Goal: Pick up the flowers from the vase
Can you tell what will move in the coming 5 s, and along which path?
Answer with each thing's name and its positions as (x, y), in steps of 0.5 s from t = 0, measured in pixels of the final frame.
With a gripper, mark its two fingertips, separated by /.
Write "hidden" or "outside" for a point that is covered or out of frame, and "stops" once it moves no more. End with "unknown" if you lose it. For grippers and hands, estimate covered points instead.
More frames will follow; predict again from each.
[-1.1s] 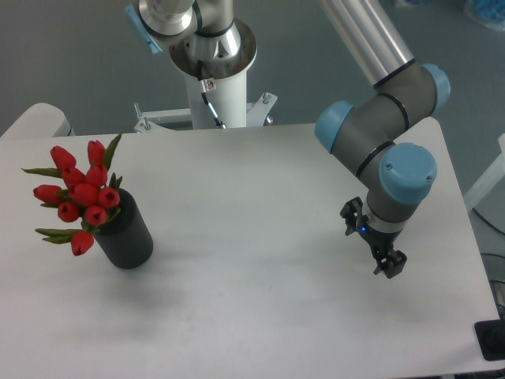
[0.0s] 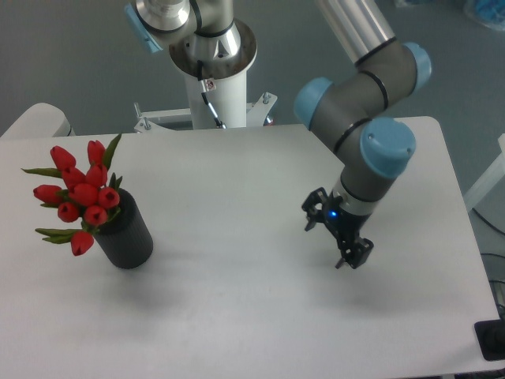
red tulip bouquet: (84, 198) (84, 198) (84, 198) (84, 198) (84, 198) (84, 198) (84, 196) (85, 193) (90, 189) (113, 176) (136, 163)
gripper: (340, 264)/(311, 230) (283, 248)/(256, 214) (217, 232)/(190, 195) (169, 218)/(146, 178) (140, 217)/(119, 175) (116, 221)/(100, 178) (99, 220)/(89, 188) (94, 207)/(92, 201) (93, 201)/(90, 194) (103, 187)/(99, 179) (117, 171)/(112, 162)

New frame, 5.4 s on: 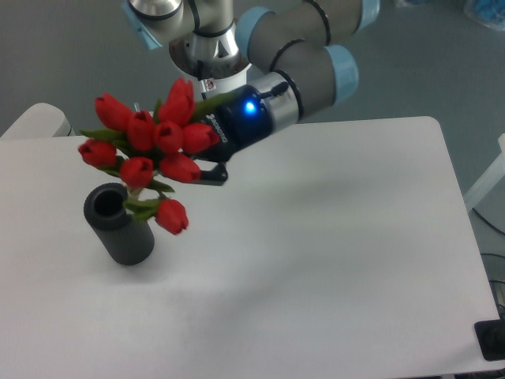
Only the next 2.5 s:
red tulip bouquet: (154, 153) (238, 216) (295, 271) (306, 284) (303, 283) (301, 286)
gripper: (137, 169)/(132, 160) (221, 231)/(215, 224) (298, 283)/(291, 278) (309, 276)/(306, 274) (319, 266)/(315, 264) (319, 269)/(315, 266)

